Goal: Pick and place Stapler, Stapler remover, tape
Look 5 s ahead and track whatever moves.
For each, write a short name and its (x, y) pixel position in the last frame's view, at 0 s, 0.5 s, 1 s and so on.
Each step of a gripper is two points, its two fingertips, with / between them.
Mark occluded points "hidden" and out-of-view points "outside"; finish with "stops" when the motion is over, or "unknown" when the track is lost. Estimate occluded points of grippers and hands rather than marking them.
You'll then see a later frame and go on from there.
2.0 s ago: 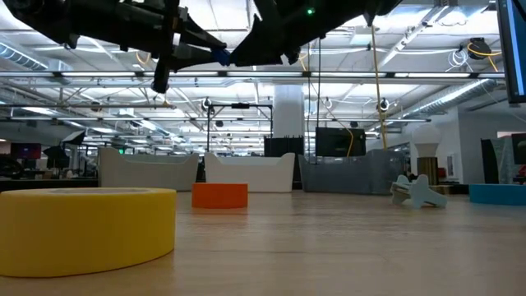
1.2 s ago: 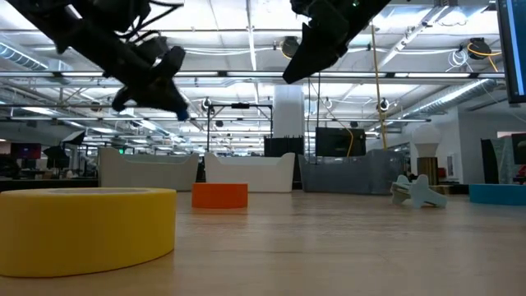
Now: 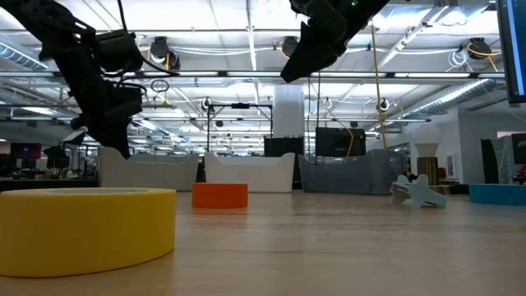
blue tape roll: (501, 194) (501, 194) (501, 194) (501, 194) (501, 194) (501, 194) (501, 194) (501, 194) (501, 194) (504, 195) (522, 193)
robot's left gripper: (126, 157)/(130, 157) (124, 171)/(128, 171) (137, 166)/(141, 166) (141, 155)/(152, 153) (185, 97)/(193, 81) (199, 75)/(203, 56) (214, 46)/(214, 23) (224, 27)/(222, 1) stops
robot's right gripper: (284, 77)/(287, 81) (284, 77)/(287, 81) (284, 77)/(287, 81) (284, 77)/(287, 81) (314, 103)/(314, 103) (392, 130)/(388, 127) (468, 122)/(456, 121) (503, 134)/(491, 137) (524, 173)/(510, 173) outside/(514, 199) outside

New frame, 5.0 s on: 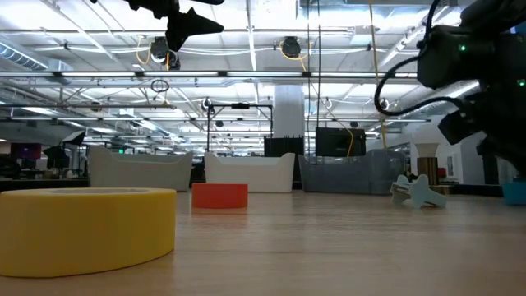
blue tape roll: (523, 193) (427, 87) (369, 24) hidden hidden hidden (327, 1) (320, 2) (321, 5) (315, 16) (289, 45)
robot's left gripper: (224, 27)/(223, 2) (224, 29)/(223, 3) (238, 39)/(239, 15) (277, 19)/outside (299, 22)/outside (313, 19)/outside (312, 24)/outside (311, 30)/outside (313, 13)/(314, 10) (310, 29)/(310, 25) (281, 61)/(281, 59)
robot's right gripper: outside (422, 85)/(421, 90) outside outside outside outside outside outside outside outside (346, 13)/(341, 39)

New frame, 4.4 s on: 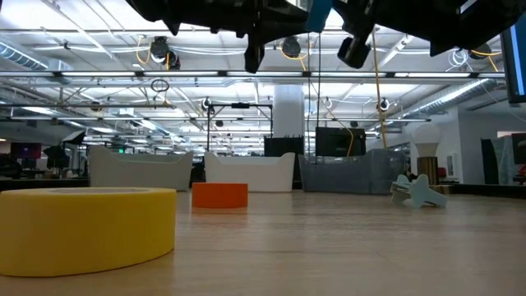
blue tape roll: (320, 11) (295, 39) (269, 68) (244, 97) (240, 99) (256, 125) (261, 146) (254, 157) (229, 165) stops
robot's left gripper: (311, 25)/(311, 22) (291, 52)/(292, 49) (254, 95)/(255, 93) (238, 100)/(239, 99) (233, 102)/(235, 101) (250, 127)/(251, 126) (254, 144)/(255, 144) (254, 156)/(256, 155) (222, 162)/(223, 162) stops
robot's right gripper: outside outside/(333, 24) (391, 73)/(390, 97) (434, 115)/(436, 130) (403, 100)/(403, 108) (401, 89)/(402, 94) (410, 72)/(410, 78) stops

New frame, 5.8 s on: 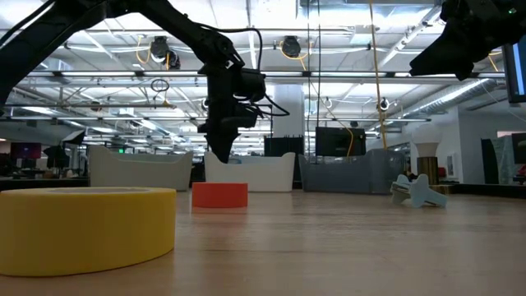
orange tape roll: (219, 196) (219, 196) (219, 196) (219, 196) (219, 196) (219, 196) (215, 187) (234, 117) (268, 43) (257, 100) (258, 136)
robot's left gripper: (221, 164)/(224, 165) (222, 154)/(227, 154) (234, 82)/(238, 77) (233, 106)/(232, 101) (219, 163)/(217, 162) (216, 193)/(214, 193) (207, 204)/(207, 204) (235, 129)/(235, 127) (266, 51)/(267, 49) (259, 107)/(260, 108) (261, 149)/(262, 150)

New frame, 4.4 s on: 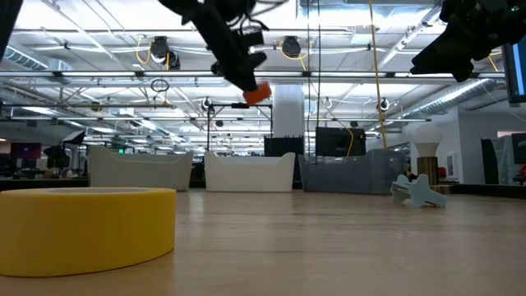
orange tape roll: (257, 93) (258, 129) (258, 160) (257, 167) (257, 167) (257, 167) hidden hidden hidden hidden hidden
robot's left gripper: (257, 94)/(258, 94) (260, 144)/(261, 145) (260, 161)/(261, 162) (259, 169)/(261, 171) (259, 169)/(261, 171) (259, 169)/(262, 172) (255, 155)/(262, 161) (244, 72)/(252, 64) (225, 26)/(220, 3) (202, 48)/(192, 16) (164, 90)/(152, 61)
robot's right gripper: (412, 66)/(411, 74) (412, 66)/(411, 75) (412, 66)/(411, 75) (412, 66)/(411, 75) (412, 66)/(412, 75) (413, 67)/(412, 75) (413, 67)/(412, 75) (414, 64)/(412, 73) (415, 64)/(412, 73) (419, 66)/(416, 74) (432, 46)/(425, 57)

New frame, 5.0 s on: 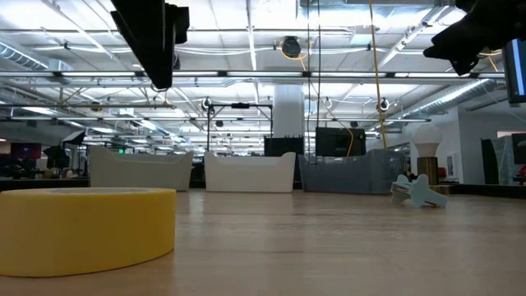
yellow tape roll: (86, 231) (86, 231) (86, 231) (86, 231) (86, 231) (133, 189) (246, 97) (257, 99) (245, 145) (243, 154) (241, 164)
robot's left gripper: (164, 90)/(152, 61) (177, 104)/(181, 80) (134, 133)/(135, 111) (116, 159)/(111, 144) (85, 236)/(68, 246) (117, 226)/(115, 227) (241, 112)/(242, 111) (257, 100)/(258, 100) (245, 144)/(246, 144) (245, 161)/(246, 162) (245, 166)/(246, 168)
robot's right gripper: (432, 46)/(425, 57) (420, 71)/(413, 81) (422, 79)/(414, 88) (423, 82)/(415, 91) (424, 85)/(416, 94) stops

